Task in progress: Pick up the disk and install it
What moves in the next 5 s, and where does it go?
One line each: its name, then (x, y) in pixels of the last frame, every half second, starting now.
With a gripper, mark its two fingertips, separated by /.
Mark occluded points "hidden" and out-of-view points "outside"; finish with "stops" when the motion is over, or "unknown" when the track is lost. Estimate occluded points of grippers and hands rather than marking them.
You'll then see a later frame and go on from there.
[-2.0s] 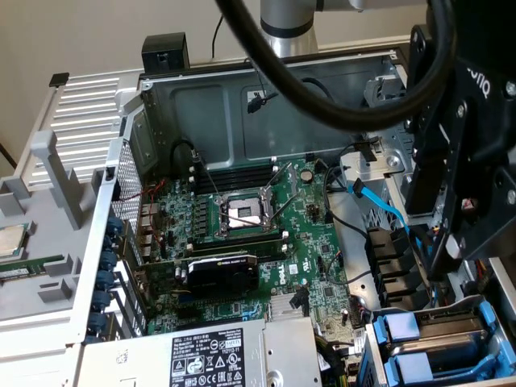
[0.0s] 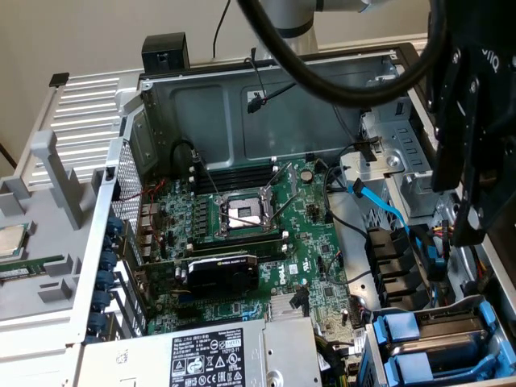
black two-finger gripper: (443, 188)/(466, 242) (446, 188)/(468, 245) (448, 188)/(469, 249) (450, 188)/(471, 252) (454, 188)/(473, 253) (460, 185)/(480, 249) (467, 181)/(485, 244) (465, 184)/(482, 247) (462, 189)/(478, 252) (461, 198)/(474, 260) (457, 200)/(469, 262)

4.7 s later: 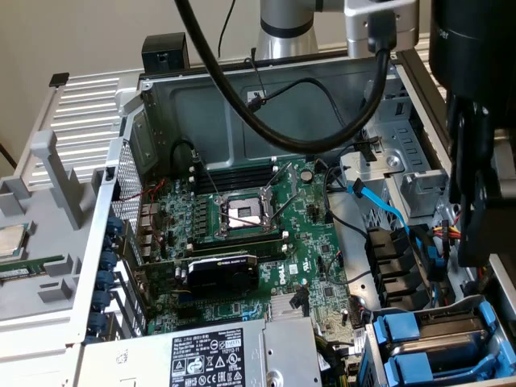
black two-finger gripper: (460, 201)/(473, 264) (455, 200)/(466, 261) (455, 199)/(465, 256) (458, 197)/(468, 250) (456, 205)/(464, 259) (454, 212)/(459, 266) (450, 213)/(453, 266) (445, 215)/(447, 265) stops

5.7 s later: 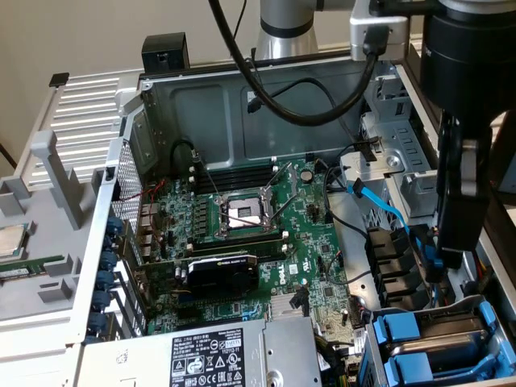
black two-finger gripper: (447, 215)/(449, 265) (444, 217)/(447, 268) (443, 218)/(446, 269) (443, 219)/(447, 268) (443, 228)/(446, 264) (442, 235)/(443, 259) (440, 240)/(441, 254) stops

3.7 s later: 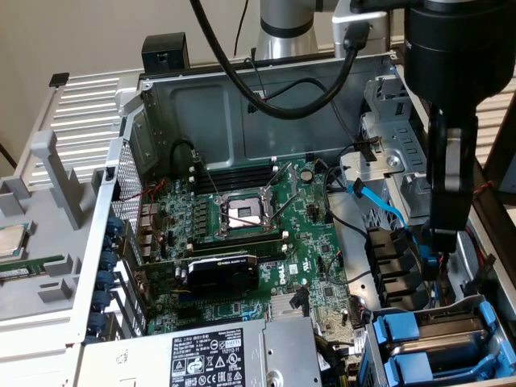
black two-finger gripper: (442, 235)/(443, 249) (442, 236)/(443, 251) (441, 238)/(443, 252) (441, 239)/(442, 254) (441, 241)/(442, 255) (441, 240)/(443, 254) (445, 232)/(446, 246) (452, 215)/(454, 228) (455, 210)/(457, 224) stops

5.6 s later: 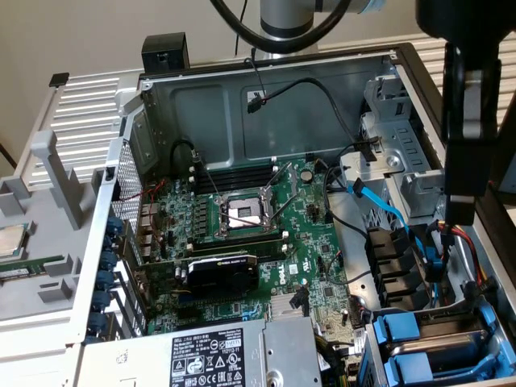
black two-finger gripper: (458, 207)/(460, 222) (461, 211)/(463, 231) (464, 213)/(466, 240) (465, 213)/(468, 246) (465, 213)/(470, 252) (466, 213)/(472, 258) (467, 213)/(474, 264) (472, 224)/(480, 279) (473, 231)/(482, 288) (469, 231)/(481, 289) (465, 231)/(480, 290)

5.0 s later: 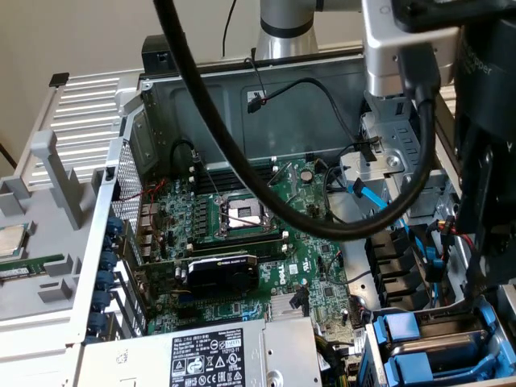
black two-finger gripper: (465, 231)/(480, 290) (462, 233)/(479, 293) (462, 235)/(479, 295) (464, 236)/(481, 297) (466, 241)/(482, 301) (467, 248)/(483, 305) (463, 251)/(481, 305) (459, 255)/(479, 306) (457, 258)/(479, 307) (458, 263)/(480, 312) (457, 264)/(478, 313)

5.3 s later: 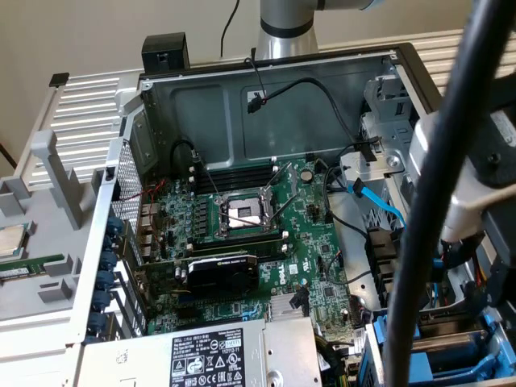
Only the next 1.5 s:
black two-finger gripper: (456, 264)/(477, 314) (457, 267)/(479, 317) (458, 270)/(480, 320) (459, 273)/(481, 323)

